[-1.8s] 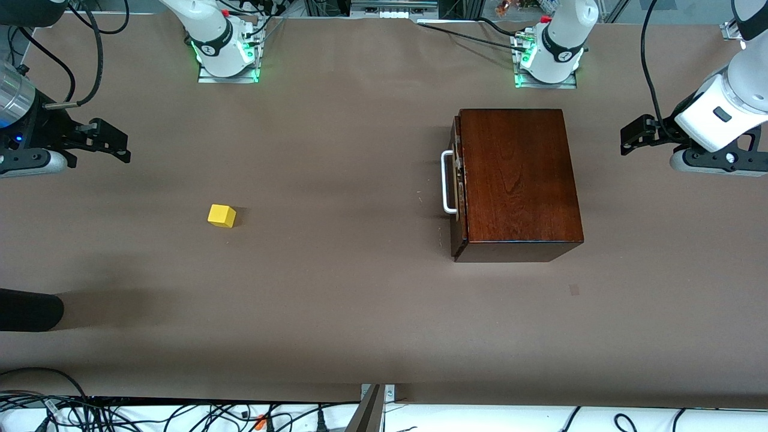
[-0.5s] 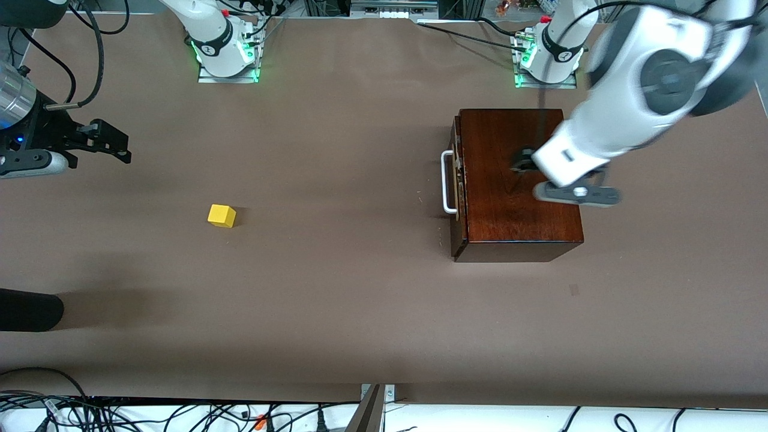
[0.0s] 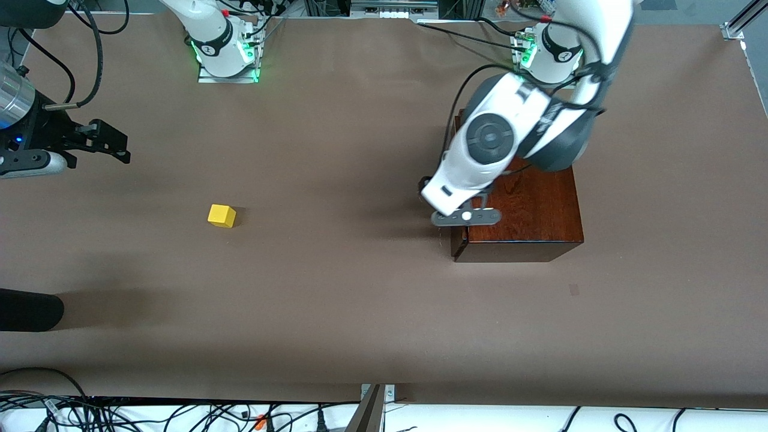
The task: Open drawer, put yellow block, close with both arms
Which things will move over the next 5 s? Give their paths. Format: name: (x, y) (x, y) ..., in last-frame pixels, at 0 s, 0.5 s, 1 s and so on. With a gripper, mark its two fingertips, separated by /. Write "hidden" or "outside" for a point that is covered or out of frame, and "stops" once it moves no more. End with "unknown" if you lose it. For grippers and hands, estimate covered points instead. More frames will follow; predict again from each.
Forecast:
robot's left gripper: (431, 193)/(469, 192) (410, 198)/(445, 197) (418, 207)/(452, 206) (422, 203)/(455, 202) (419, 198)/(452, 197) (415, 194)/(448, 193) (407, 188)/(439, 186) (398, 187)/(431, 186) (393, 186)/(426, 186) stops

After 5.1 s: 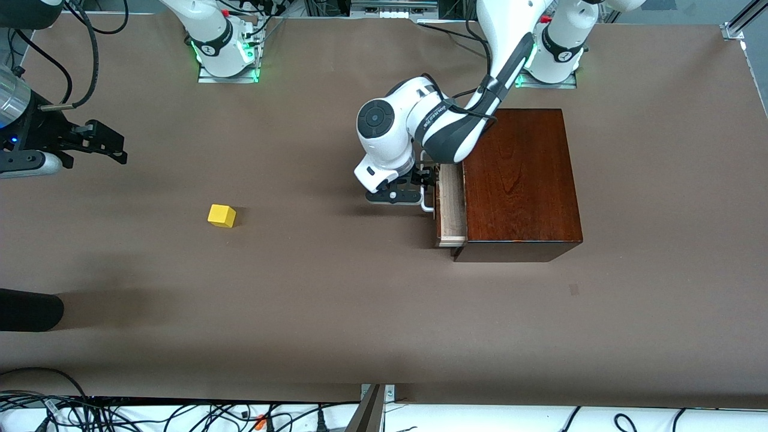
yellow block: (222, 216) (222, 216) (222, 216) (222, 216) (222, 216) (222, 216) (222, 216) (222, 216) (222, 216) (223, 215) (237, 207)
robot's left gripper: (391, 185)/(423, 186) (376, 168)/(409, 170) (379, 155)/(415, 159) (467, 175)/(514, 177) (578, 183)/(630, 187) (633, 161)/(685, 163) (632, 154)/(682, 157) (622, 164)/(667, 167) (628, 166)/(675, 169) stops
robot's right gripper: (74, 163)/(123, 159) (73, 163)/(122, 159) (72, 163)/(121, 160) (76, 180)/(124, 177) (84, 193)/(131, 189) (132, 218)/(171, 213) (180, 224)/(213, 225) (202, 216)/(233, 217) (209, 215)/(233, 216) (213, 216)/(231, 217) (221, 209)/(241, 205)

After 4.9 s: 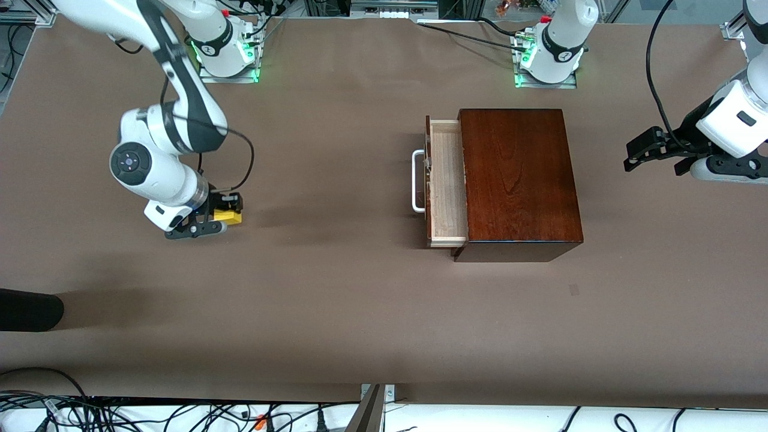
yellow block: (228, 212) (268, 190) (341, 170) (413, 150) (438, 135) (444, 140) (444, 151) (444, 161) (443, 164) stops
robot's right gripper: (217, 213)/(237, 210) (258, 190)/(280, 180) (350, 161)/(366, 144) (405, 159)/(415, 142) (435, 144)/(439, 126) (442, 150)/(442, 132) (445, 167)/(444, 150) (443, 171)/(442, 154) (441, 175)/(440, 159) (438, 184)/(438, 156) (437, 159)/(441, 128)

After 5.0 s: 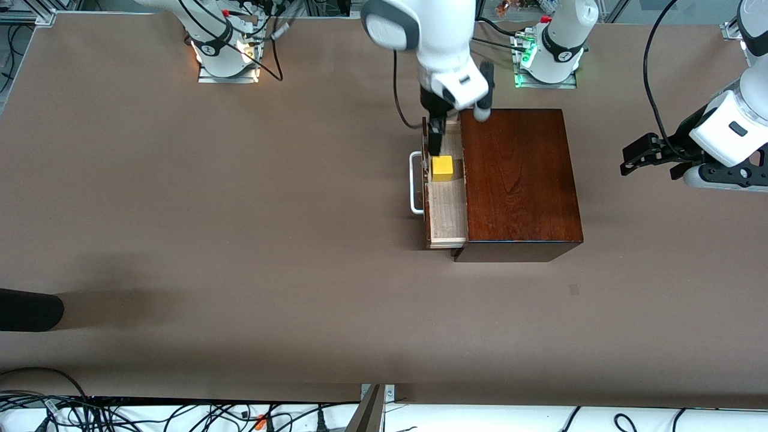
yellow block: (442, 168) (442, 168) (442, 168) (442, 168) (442, 168) (442, 168) (442, 168) (444, 168) (450, 168) (462, 169) hidden
wooden drawer with white handle: (442, 182) (442, 182) (442, 182) (442, 182) (442, 182) (442, 182) (442, 182) (444, 182) (447, 184) (454, 184) (458, 184)
robot's left gripper: (623, 171)/(670, 174) (623, 171)/(669, 175) (598, 177)/(643, 183) (494, 153)/(535, 173) (378, 142)/(404, 173) (373, 157)/(378, 191) (397, 161)/(393, 194) (413, 165)/(409, 198) (422, 165)/(417, 198) (433, 165)/(429, 198) (446, 168)/(444, 202)
robot's right gripper: (434, 155)/(439, 124) (329, 169)/(355, 136) (180, 151)/(231, 123) (83, 120)/(139, 105) (74, 137)/(124, 129) (82, 142)/(131, 135) (81, 144)/(130, 137) (74, 145)/(124, 138) stops

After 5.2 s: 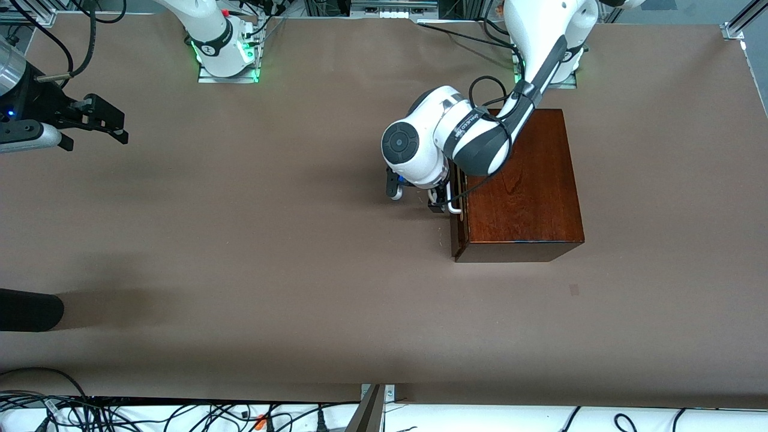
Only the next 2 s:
robot's left gripper: (446, 169)/(444, 202) (435, 145)/(448, 179) (473, 152)/(513, 173) (597, 171)/(647, 179) (637, 156)/(686, 158)

